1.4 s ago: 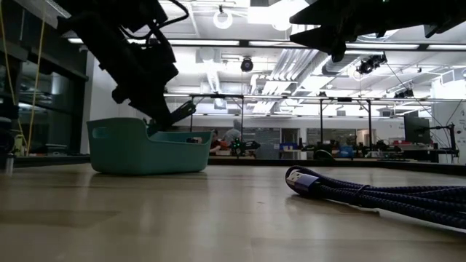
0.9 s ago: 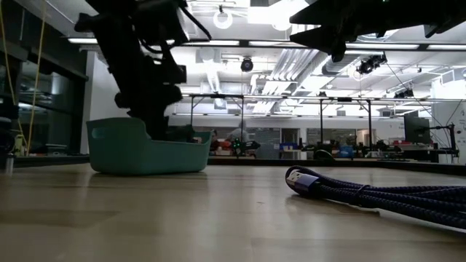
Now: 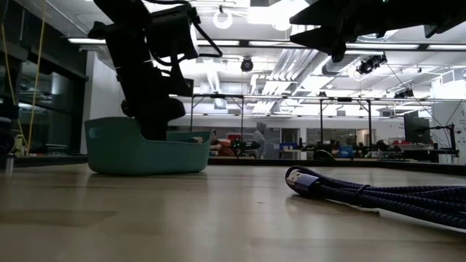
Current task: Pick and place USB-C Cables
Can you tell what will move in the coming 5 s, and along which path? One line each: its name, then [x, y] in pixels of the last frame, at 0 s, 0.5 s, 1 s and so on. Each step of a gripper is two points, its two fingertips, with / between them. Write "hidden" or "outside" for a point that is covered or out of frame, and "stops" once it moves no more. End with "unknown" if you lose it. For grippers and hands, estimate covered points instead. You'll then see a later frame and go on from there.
robot's left gripper: [162, 153]/[162, 153] [160, 154]/[161, 156] [162, 151]/[165, 155] [170, 126]/[174, 130] [194, 62]/[197, 59] [177, 31]/[173, 20] stops
robot's right gripper: [288, 21]/[289, 39] [288, 22]/[289, 39] [288, 22]/[289, 39] [288, 22]/[289, 39] [288, 22]/[289, 39] [288, 22]/[289, 39] [288, 22]/[289, 39] outside/[274, 21] [296, 81]/[302, 95] [349, 136]/[353, 142] [340, 144]/[348, 151]

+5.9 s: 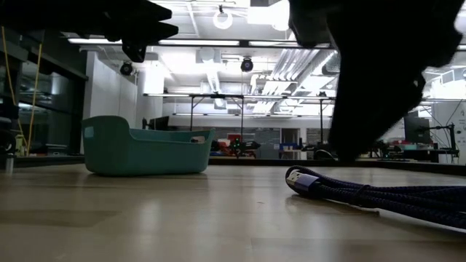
purple braided USB cable: [380, 197] [380, 197] [371, 194] [360, 190] [334, 97] [317, 88] [264, 43] [249, 30] [234, 20] [222, 18] [223, 18]
robot's left gripper: [177, 29]/[173, 17] [177, 30]/[173, 18] [177, 30]/[173, 18] [177, 30]/[173, 18] [177, 32]/[174, 21] [177, 34]/[174, 23] [178, 31]/[176, 20] [178, 26]/[176, 14] [194, 26]/[193, 15] [202, 23]/[199, 8] [218, 19]/[216, 0]
robot's right gripper: [336, 142]/[346, 153] [356, 205]/[360, 201] [356, 205]/[356, 200] [350, 201]/[349, 199] [320, 102]/[319, 102] [316, 120]/[316, 121] [249, 31]/[249, 33] [246, 29]/[246, 30] [225, 14]/[226, 15] [209, 13]/[209, 15] [209, 10]/[209, 12]

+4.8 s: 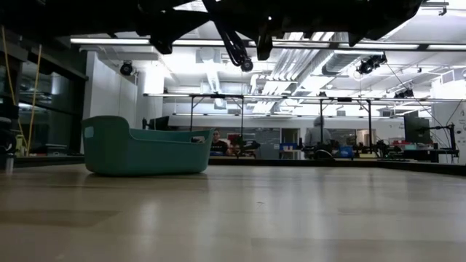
teal plastic basket: [147, 148] [147, 148] [147, 148] [147, 148] [147, 148] [147, 148] [147, 148] [147, 148] [147, 148] [125, 147] [112, 147]
purple braided USB cable: [222, 17] [224, 20] [224, 20] [220, 22] [196, 33] [157, 50] [157, 71] [157, 92] [154, 111] [149, 124] [144, 135]
robot's left gripper: [208, 15]/outside [227, 14]/outside [226, 5]/[226, 4] [226, 5]/[226, 5] [208, 21]/[208, 21] [166, 38]/[166, 38] [171, 48]/[171, 48] [170, 86]/[170, 86] [166, 113]/[166, 113] [156, 128]/[156, 128] [146, 158]/[146, 158]
robot's right gripper: [209, 11]/[209, 13] [209, 13]/[209, 15] [209, 13]/[209, 15] [209, 14]/[210, 21] [226, 19]/[228, 38] [273, 21]/[274, 38] [270, 13]/[272, 31] [271, 18]/[272, 35] stops

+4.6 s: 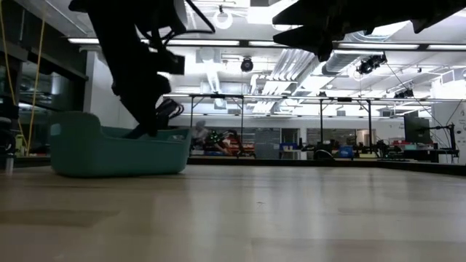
teal plastic basket: [119, 147] [111, 146] [109, 146] [112, 147] stops
purple braided USB cable: [148, 126] [143, 138] [143, 143] [146, 143] [148, 142] [149, 142] [155, 135] stops
robot's left gripper: [155, 133]/[155, 133] [145, 159]/[145, 159] [148, 157]/[148, 158] [154, 150]/[156, 154] [154, 148]/[157, 156] [153, 142]/[156, 149] [177, 86]/[181, 89] [164, 31]/[163, 19] [158, 13]/outside [170, 55]/[172, 46] [201, 99]/[202, 99]
robot's right gripper: [271, 21]/[273, 39] [271, 22]/[273, 39] [271, 22]/[273, 39] [271, 22]/[273, 39] [271, 22]/[273, 39] [271, 22]/[273, 39] [272, 25]/[273, 42] [272, 24]/[273, 42] [272, 24]/[273, 41] [269, 37]/[275, 52] [269, 39]/[275, 54]

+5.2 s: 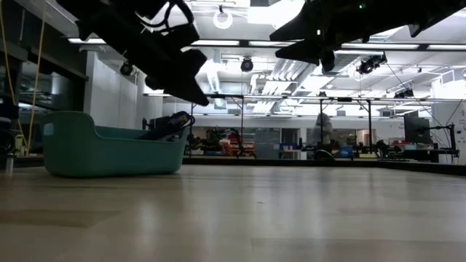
robot's left gripper: [206, 102]/[206, 102] [191, 117]/[191, 117] [174, 102]/[174, 102] [161, 56]/[161, 56] [150, 48]/[150, 48] [150, 46]/[150, 46] [150, 44]/[150, 44] [150, 44]/[150, 44] [150, 47]/[150, 47] [133, 59]/[133, 59] [122, 66]/[122, 66]
robot's right gripper: [269, 39]/[275, 54] [269, 39]/[275, 54] [270, 40]/[275, 55] [270, 42]/[275, 57] [286, 47]/[291, 60] [287, 45]/[291, 58] [287, 45]/[291, 57] [293, 57]/[293, 59] [302, 51]/[302, 51] [308, 48]/[308, 48] [318, 43]/[318, 43]

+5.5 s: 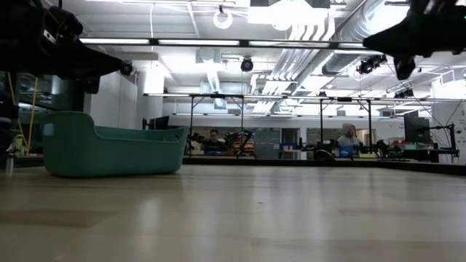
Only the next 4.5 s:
robot's right gripper: [361, 46]/[361, 46] [362, 62]/[362, 62] [362, 67]/[362, 67] stops

